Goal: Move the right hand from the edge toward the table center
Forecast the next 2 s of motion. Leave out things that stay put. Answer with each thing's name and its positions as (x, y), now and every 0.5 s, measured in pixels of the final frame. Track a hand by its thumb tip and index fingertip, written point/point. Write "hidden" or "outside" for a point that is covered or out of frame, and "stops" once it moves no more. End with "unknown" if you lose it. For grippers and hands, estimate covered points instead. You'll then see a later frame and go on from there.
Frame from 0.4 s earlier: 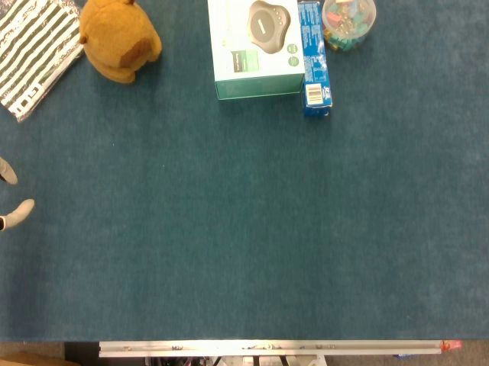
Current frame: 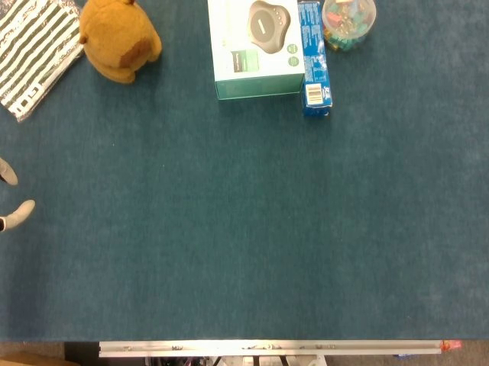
left robot hand: (32, 202)/(15, 183) (27, 205)/(8, 187) (23, 207)/(4, 191) stops
right robot hand: outside (448, 186)/(460, 162) (379, 183)/(436, 179) (364, 183)/(384, 188) (362, 185)/(376, 202)

